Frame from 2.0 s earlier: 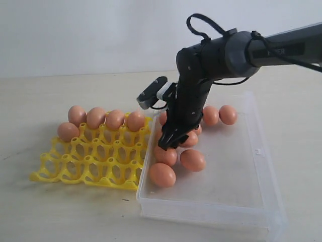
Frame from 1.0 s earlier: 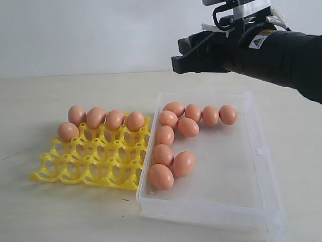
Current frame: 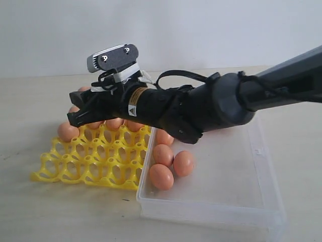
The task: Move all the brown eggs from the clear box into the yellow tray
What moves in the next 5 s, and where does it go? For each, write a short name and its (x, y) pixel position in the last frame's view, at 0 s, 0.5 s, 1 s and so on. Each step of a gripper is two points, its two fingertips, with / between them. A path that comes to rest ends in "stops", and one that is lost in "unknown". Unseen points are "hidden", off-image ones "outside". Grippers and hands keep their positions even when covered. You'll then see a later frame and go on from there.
brown egg: (85, 95) (73, 109) (79, 117) (84, 121) (87, 124) (86, 127) (88, 132) stops
brown egg: (184, 163) (184, 163) (184, 163) (184, 163) (184, 163) (184, 163) (184, 163) (184, 163) (184, 163) (190, 163) (192, 162)
robot's right gripper: (73, 98)/(94, 88) (63, 112)/(82, 102) (69, 127)/(87, 115) (74, 117)/(92, 107) (77, 125)/(95, 115) (71, 123)/(94, 109) (89, 93)/(105, 85) (190, 97)/(190, 97) (173, 151)/(198, 146) (173, 166)/(196, 162) (176, 162)/(200, 155)

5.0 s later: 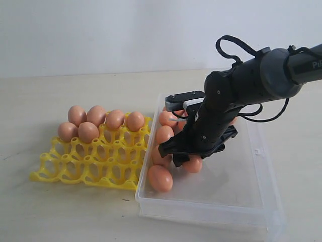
brown egg: (192, 162) (195, 159) hidden (114, 79) (92, 105) (93, 117) hidden hidden hidden hidden (108, 134)
robot's right gripper: (176, 162)/(200, 155) (179, 160)/(197, 152) (152, 48)/(175, 41) (99, 86)/(118, 77) (66, 116)/(83, 103) (85, 125)/(101, 113) (85, 126)/(102, 114) (88, 121)/(105, 109) (92, 129)/(108, 117) (91, 131)/(110, 118) (89, 125)/(110, 111)

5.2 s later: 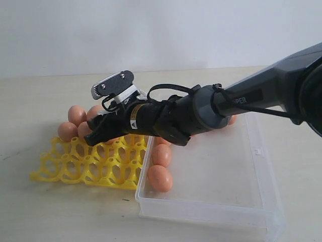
brown egg: hidden (168, 119) (168, 119) (168, 119) (168, 119) (168, 119) (169, 119) (175, 121) (176, 113) (135, 96) hidden
brown egg: hidden (188, 127) (188, 127) (188, 127) (188, 127) (188, 127) (188, 127) (186, 128) (172, 123) (169, 124) (170, 125)
brown egg: (162, 155) (162, 155) (162, 155) (162, 155) (162, 155) (162, 155) (162, 154) (168, 154) (171, 155) stops
robot's right gripper: (91, 124)/(111, 111) (100, 107)/(109, 102) (135, 103)/(135, 103) (202, 111)/(204, 110) (183, 120)/(198, 113) (178, 123)/(193, 116) (176, 125)/(195, 114) (172, 131)/(190, 121) (164, 122)/(180, 112) (113, 83)/(133, 74) (104, 109)/(124, 100)

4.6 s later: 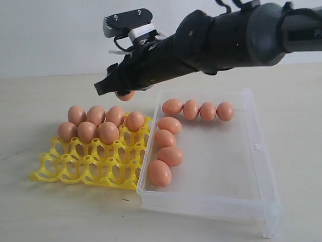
brown egg: (125, 92) hidden (126, 87) (128, 103) (129, 109) hidden hidden hidden hidden hidden hidden
robot's right gripper: (106, 86)/(126, 78) (107, 110)/(127, 100) (112, 89)/(134, 82) (110, 111)/(131, 99) (113, 118)/(133, 106) (121, 122)/(141, 112) (114, 111)/(134, 102) (116, 122)/(135, 113) (117, 126)/(136, 117) (115, 123)/(134, 115) (107, 122)/(125, 114)

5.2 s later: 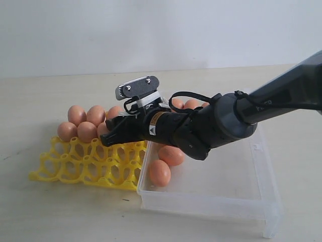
robot's right gripper: (108, 125)/(127, 116) (113, 125)/(131, 116) (115, 124)/(133, 115) (116, 123)/(135, 114) (115, 124)/(136, 113) (115, 120)/(136, 110) (115, 93)/(138, 83) (163, 71)/(176, 66) (180, 122)/(193, 118) (169, 120)/(188, 110) (162, 119)/(177, 105)

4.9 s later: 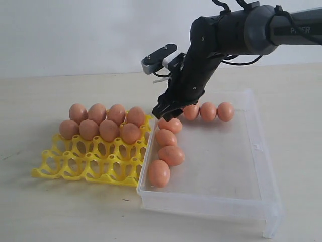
brown egg: (109, 130) (109, 130) (109, 130) (109, 130) (107, 130) (103, 130) (103, 130) (103, 130) hidden hidden hidden
brown egg: (130, 133) (130, 133) (130, 133) (130, 133) (128, 133) (124, 132) (124, 132) (124, 132) hidden hidden hidden
brown egg: (170, 125) (170, 126) hidden hidden (169, 124) (167, 118) hidden hidden hidden (58, 124) (49, 124)
brown egg: (166, 138) (166, 139) (183, 142) (205, 136) (194, 137) (174, 133) (169, 131) (165, 128) hidden hidden hidden
brown egg: (171, 155) (171, 155) (174, 159) (177, 157) (173, 158) (166, 156) (167, 147) (166, 147) hidden hidden hidden
brown egg: (159, 173) (159, 173) (159, 173) (159, 173) (156, 173) (152, 172) stops
clear plastic box: (209, 157) (209, 157) (209, 157) (209, 157) (206, 156) (202, 155) stops
robot's right gripper: (165, 118)/(181, 105) (163, 128)/(178, 115) (163, 138)/(178, 124) (161, 140)/(175, 126) (157, 128)/(172, 112) (156, 123)/(169, 110) (153, 103)/(169, 91) (147, 86)/(168, 77) (74, 88)/(101, 78) (54, 134)/(76, 118) (41, 133)/(62, 118)

